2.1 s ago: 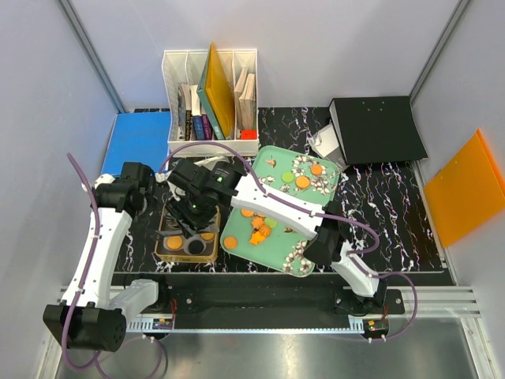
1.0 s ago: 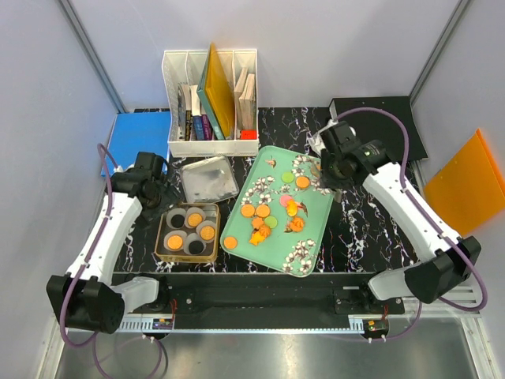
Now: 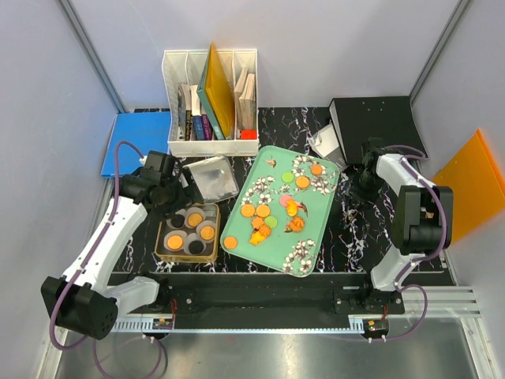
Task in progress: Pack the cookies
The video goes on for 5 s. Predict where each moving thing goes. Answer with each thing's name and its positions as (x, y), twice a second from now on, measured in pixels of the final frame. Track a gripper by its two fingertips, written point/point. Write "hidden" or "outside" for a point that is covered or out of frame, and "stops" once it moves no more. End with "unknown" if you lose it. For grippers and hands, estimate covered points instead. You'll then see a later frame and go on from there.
bear-print tin lid: (211, 179) (211, 179) (210, 179) (209, 179) (209, 179) (210, 179) (210, 180) (205, 164) (204, 144) (230, 156) (246, 163)
robot's left gripper: (176, 214)/(202, 201) (177, 213)/(202, 200) (180, 208)/(206, 196) (166, 175)/(189, 166) (173, 181)/(187, 174) (178, 185)/(188, 180) (182, 183)/(182, 183) (175, 164)/(175, 164) (170, 143)/(170, 143) (202, 161)/(202, 161) (214, 161)/(214, 161)
robot's right gripper: (348, 204)/(360, 210) (343, 205)/(359, 213) (339, 177)/(354, 186) (309, 186)/(321, 191) (304, 186)/(316, 191) (303, 187)/(315, 192) (303, 187)/(315, 192) (302, 185)/(314, 189) (293, 179)/(305, 183) (277, 162)/(287, 167) (271, 159)/(281, 164)

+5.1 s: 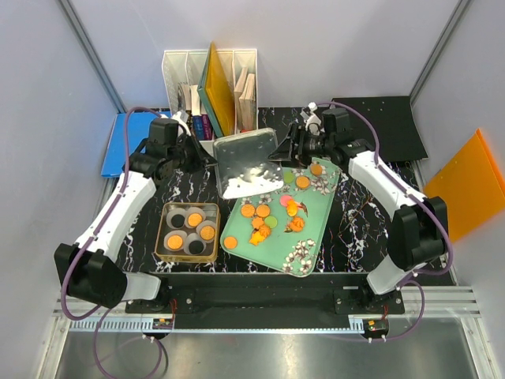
bear-print tin lid: (249, 163) (250, 164) (262, 156) (289, 155) (278, 169) (269, 174) (264, 171) (264, 171) (262, 159) (249, 133) (245, 141)
robot's left gripper: (216, 161)/(216, 161) (217, 161)/(218, 161) (199, 166)/(210, 154) (207, 178)/(223, 159) (227, 170)/(239, 151) (238, 178)/(250, 163) (244, 182)/(248, 177) (248, 175)/(250, 173) (252, 164)/(253, 162) (237, 135)/(238, 134) (233, 146)/(234, 144)
robot's right gripper: (269, 159)/(278, 164) (268, 161)/(268, 161) (278, 152)/(279, 152) (292, 153)/(293, 152) (279, 177)/(280, 176) (266, 182)/(266, 181) (259, 182)/(259, 182) (260, 184)/(262, 178) (276, 186)/(282, 175) (312, 186)/(330, 175) (307, 136)/(324, 138)

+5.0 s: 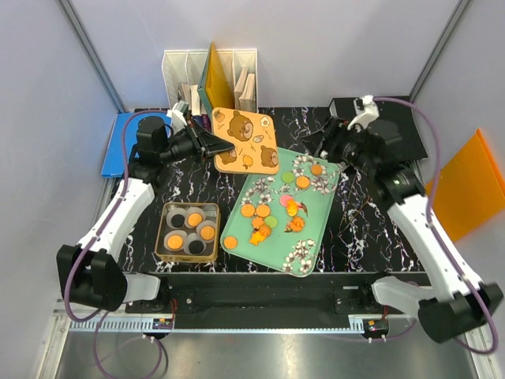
bear-print tin lid: (245, 141) (245, 157) (251, 160) (253, 162) (252, 165) (252, 167) (241, 176) (224, 199) (217, 209) (215, 216) (209, 223)
robot's left gripper: (233, 146)/(234, 145) (233, 162)/(234, 161) (239, 165)/(240, 164) (241, 166)/(241, 165) (232, 171)/(238, 162) (202, 175)/(210, 163) (163, 211)/(171, 200) (145, 231)/(149, 225) (150, 241)/(152, 239) (153, 243)/(155, 241) (154, 244)/(156, 242)
robot's right gripper: (302, 139)/(318, 141) (288, 142)/(287, 154) (282, 149)/(283, 159) (265, 157)/(266, 160) (265, 158)/(265, 159) (265, 157)/(266, 158) (245, 172)/(245, 173) (234, 185)/(234, 186) (226, 196)/(226, 197) (224, 204)/(224, 205) (219, 212)/(219, 213)

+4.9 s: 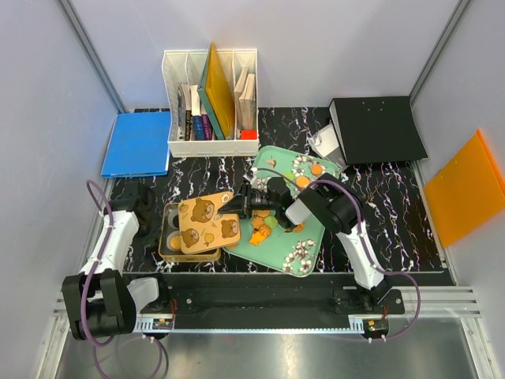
bear-print tin lid: (209, 223) (206, 226) (202, 229) (202, 229) (203, 228) (206, 224) (210, 220) (214, 219) (219, 219) (223, 218) (230, 216)
gold cookie tin: (191, 232) (191, 232) (191, 231) (192, 231) (193, 231) (197, 229) (201, 227) (205, 225) (209, 223) (214, 220) (221, 216)
green floral tray with cookies: (280, 211) (280, 211) (280, 211) (281, 211) (281, 212) (283, 213) (284, 215) (288, 217) (291, 220) (296, 223) (304, 225)
robot's left gripper: (154, 244)/(156, 242) (155, 244)/(156, 242) (155, 244)/(156, 242) (155, 244)/(157, 242) (156, 245)/(157, 243) (160, 245)/(161, 242) (162, 243)/(163, 241) (163, 242)/(164, 240) (164, 242)/(165, 240) stops
robot's right gripper: (219, 212)/(219, 213) (212, 220)/(213, 221) (212, 219)/(212, 220) (206, 213)/(210, 219) (205, 213)/(214, 218) (211, 213)/(223, 215) (216, 212)/(229, 212) (223, 209)/(239, 207) (229, 209)/(245, 207) (232, 208)/(249, 205) (238, 206)/(256, 202)

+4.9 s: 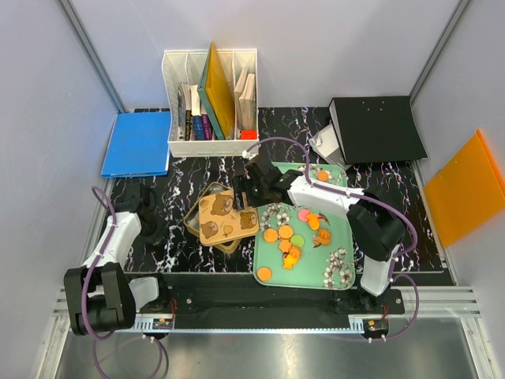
bear-print tin lid: (228, 217) (235, 211) (244, 218) (248, 228) (245, 231) (232, 227) (233, 226) (245, 232) (249, 235) stops
robot's left gripper: (166, 240)/(167, 238) (167, 240)/(168, 237) (168, 237)/(172, 231) (169, 236)/(173, 230) (177, 229)/(181, 223) (177, 220)/(181, 215) (178, 223)/(181, 218) (178, 223)/(181, 218) (177, 220)/(180, 215) (172, 212)/(175, 207) (170, 193)/(172, 189)
robot's right gripper: (236, 207)/(255, 203) (248, 201)/(267, 197) (259, 202)/(280, 197) (256, 209)/(275, 205) (250, 213)/(267, 211) (248, 210)/(256, 209) (244, 194)/(250, 193) (242, 184)/(254, 184) (271, 197)/(280, 196) (287, 234)/(294, 232) (288, 243)/(290, 243)

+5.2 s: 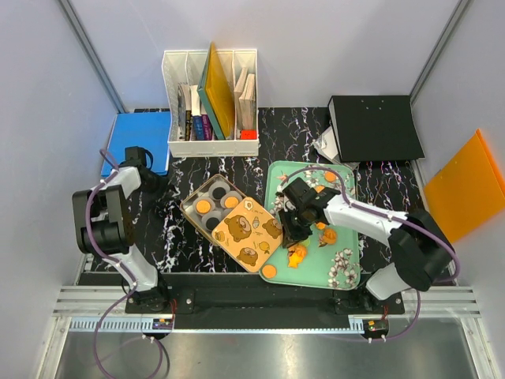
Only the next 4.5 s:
bear-print tin lid: (249, 235) (247, 231) (250, 208) (272, 192) (277, 188) stops
robot's left gripper: (173, 197)/(176, 192) (184, 195)/(186, 191) (188, 199)/(190, 195) (188, 199)/(191, 195) (188, 199)/(190, 195) (186, 197)/(189, 192) (215, 150)/(225, 141) (242, 170)/(253, 162) (249, 177)/(260, 169) (255, 177)/(261, 173)
robot's right gripper: (284, 246)/(286, 246) (279, 248)/(281, 248) (269, 238)/(275, 237) (263, 220)/(276, 216) (287, 186)/(305, 190) (277, 184)/(291, 192) (277, 176)/(290, 183) (281, 182)/(294, 189) (282, 186)/(294, 193) (281, 187)/(294, 194)

